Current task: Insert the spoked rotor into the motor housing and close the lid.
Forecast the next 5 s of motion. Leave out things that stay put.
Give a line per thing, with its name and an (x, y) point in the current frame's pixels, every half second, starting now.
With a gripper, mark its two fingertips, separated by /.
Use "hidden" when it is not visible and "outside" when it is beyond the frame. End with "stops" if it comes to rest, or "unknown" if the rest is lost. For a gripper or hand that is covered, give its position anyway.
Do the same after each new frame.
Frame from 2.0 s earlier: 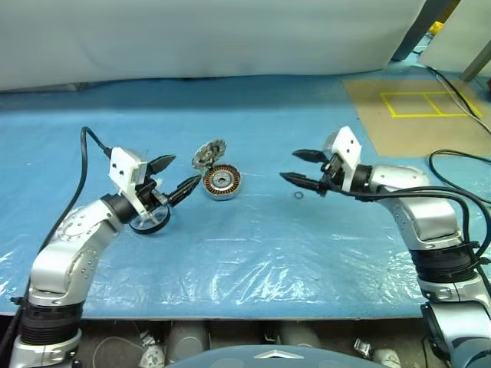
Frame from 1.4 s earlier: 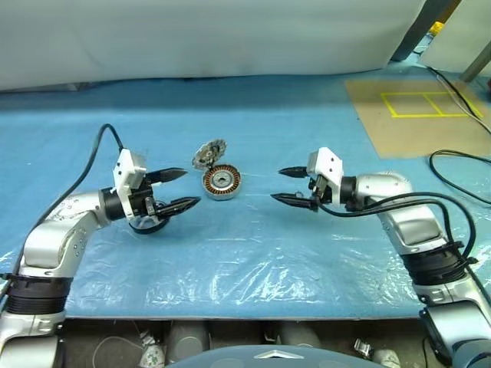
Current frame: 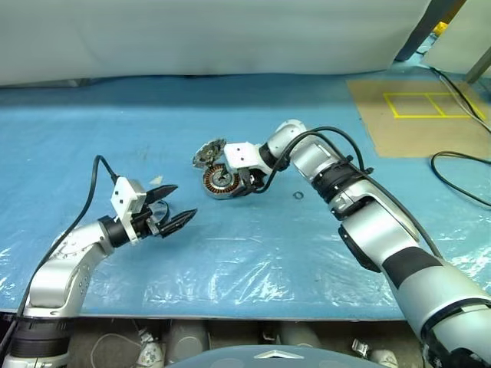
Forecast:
round motor housing with copper coils: (222, 182) (223, 181) (224, 179) (230, 186) (230, 205) (230, 209) (231, 208) (235, 208) stops
round metal motor lid: (209, 154) (211, 152) (213, 150) (219, 156) (222, 172) (227, 180) (230, 174) (232, 176) stops
left gripper: (178, 186)/(198, 209) (183, 189)/(203, 212) (187, 191)/(209, 214) (192, 193)/(213, 216) (201, 193)/(220, 218) (203, 193)/(221, 219) (202, 192)/(220, 218) (200, 191)/(219, 216) (204, 187)/(221, 213) (209, 186)/(225, 212) (209, 187)/(226, 214)
right gripper: (222, 173)/(228, 195) (224, 175)/(229, 194) (226, 177)/(230, 192) (233, 184)/(237, 197) (233, 202)/(238, 216) (231, 205)/(238, 230) (251, 188)/(254, 219) (289, 170)/(282, 199) (307, 183)/(286, 198) (318, 190)/(295, 201) (310, 192)/(296, 200)

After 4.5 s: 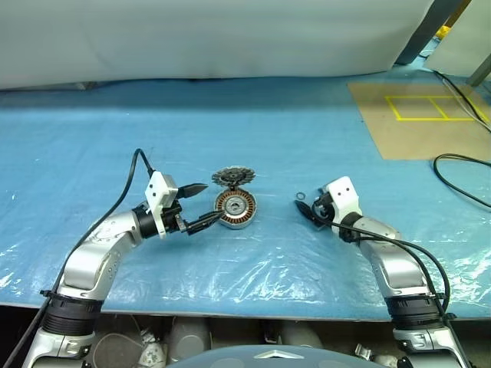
small dark ring washer: (300, 195) (300, 196) (301, 197) (273, 193) (243, 200) (234, 202) stops
left gripper: (209, 186)/(225, 212) (209, 187)/(226, 214) (209, 189)/(226, 215) (212, 185)/(229, 213) (209, 196)/(224, 227) (207, 200)/(224, 230) (208, 198)/(225, 230) stops
right gripper: (318, 190)/(295, 201) (310, 192)/(296, 200) (302, 194)/(297, 199) (274, 191)/(272, 194) (243, 197)/(242, 202) (234, 199)/(232, 204) (230, 201)/(227, 207) (229, 201)/(227, 207) (229, 201)/(226, 207) (231, 200)/(229, 207) (233, 195)/(230, 206)

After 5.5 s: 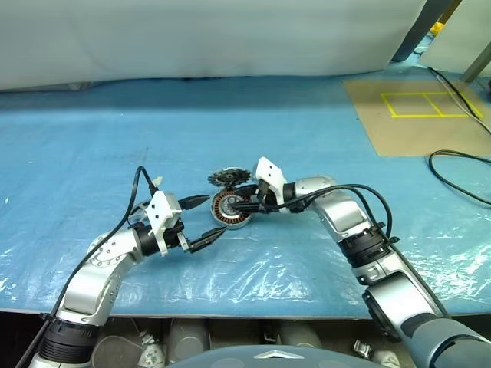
right gripper: (233, 191)/(230, 205) (229, 188)/(227, 203) (231, 190)/(228, 205) (232, 195)/(228, 205) (232, 195)/(229, 205) (230, 199)/(228, 206) stops

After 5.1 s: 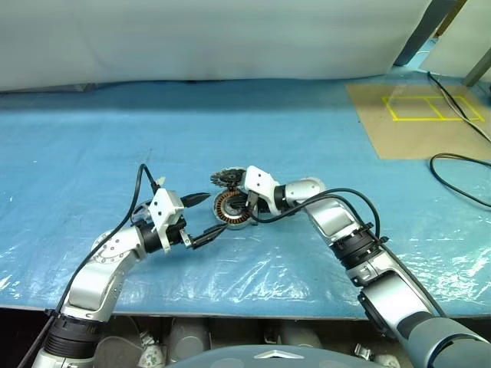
round metal motor lid: (229, 177) (229, 177) (229, 177) (230, 177) (232, 176) (234, 176) (236, 176) (236, 176) stops
spoked rotor with black rim: (149, 216) (149, 216) (149, 216) (149, 216) (150, 215) (152, 214) (154, 213) (154, 213) (154, 211) stops
left gripper: (211, 194)/(229, 224) (212, 193)/(229, 223) (212, 194)/(230, 224) (201, 191)/(219, 220) (158, 178)/(171, 210) (151, 175)/(150, 208) (152, 190)/(147, 222) (158, 201)/(151, 230) (161, 198)/(154, 227) (163, 193)/(157, 220) (161, 195)/(156, 215)
right gripper: (228, 200)/(227, 203) (224, 194)/(222, 197) (228, 199)/(226, 202) (236, 189)/(235, 192) (264, 194)/(262, 197) (268, 202)/(266, 205) (271, 209)/(269, 212) (269, 206)/(268, 209) (266, 209)/(264, 212) stops

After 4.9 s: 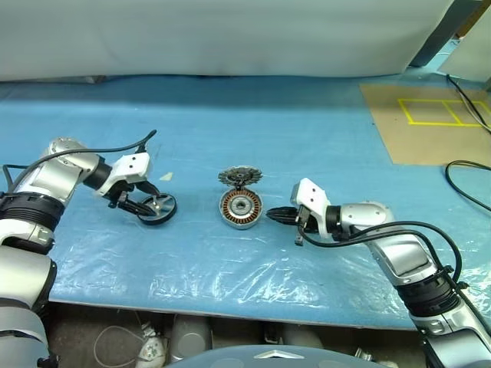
spoked rotor with black rim: (156, 209) (155, 209) (162, 209) (186, 205) (209, 200) (227, 199) (233, 205) (242, 209) (239, 209) stops
left gripper: (160, 195)/(156, 215) (162, 198)/(156, 219) (164, 199)/(161, 214) (186, 196)/(182, 209) (209, 191)/(206, 204) (228, 190)/(224, 203) (234, 195)/(229, 209) (238, 192)/(230, 214) (210, 129)/(214, 152) (166, 172)/(173, 191) (180, 197)/(189, 214)
right gripper: (267, 212)/(265, 215) (265, 211)/(263, 214) (261, 203)/(259, 206) (255, 198)/(253, 201) (264, 201)/(263, 204) (274, 210)/(273, 213) (282, 215)/(280, 218) (277, 213)/(275, 216) (269, 193)/(268, 196) (262, 199)/(260, 202) (251, 203)/(250, 206)

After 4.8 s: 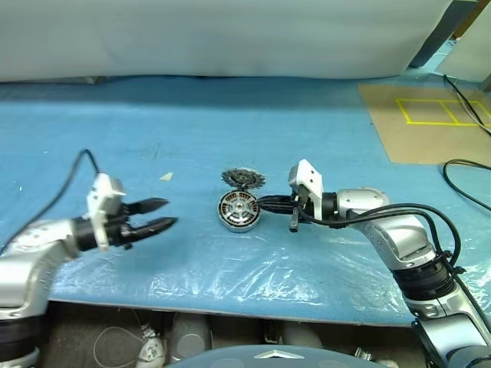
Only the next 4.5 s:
round motor housing with copper coils: (239, 212) (232, 211) (229, 210) (230, 210) (235, 210) (240, 210) (245, 210) stops
round metal motor lid: (243, 179) (235, 180) (231, 178) (234, 179) (238, 179) (245, 180) (251, 181) (251, 192) (250, 204) (250, 208)
spoked rotor with black rim: (239, 209) (232, 209) (229, 208) (230, 208) (234, 208) (240, 207) (245, 207) (246, 208) hidden hidden
left gripper: (170, 201)/(178, 219) (195, 191)/(205, 207) (204, 182)/(213, 199) (203, 169)/(214, 183) (217, 146)/(228, 158) (238, 146)/(247, 156) (253, 159)/(258, 166) (260, 176)/(262, 180) (263, 196)/(264, 199) (261, 205)/(263, 209)
right gripper: (257, 200)/(255, 203) (243, 206)/(242, 209) (223, 198)/(222, 201) (219, 201)/(217, 204) (227, 197)/(226, 200) (261, 216)/(260, 219) (284, 232)/(282, 235) (284, 235)/(282, 238) (280, 224)/(279, 227) (276, 215)/(275, 218)

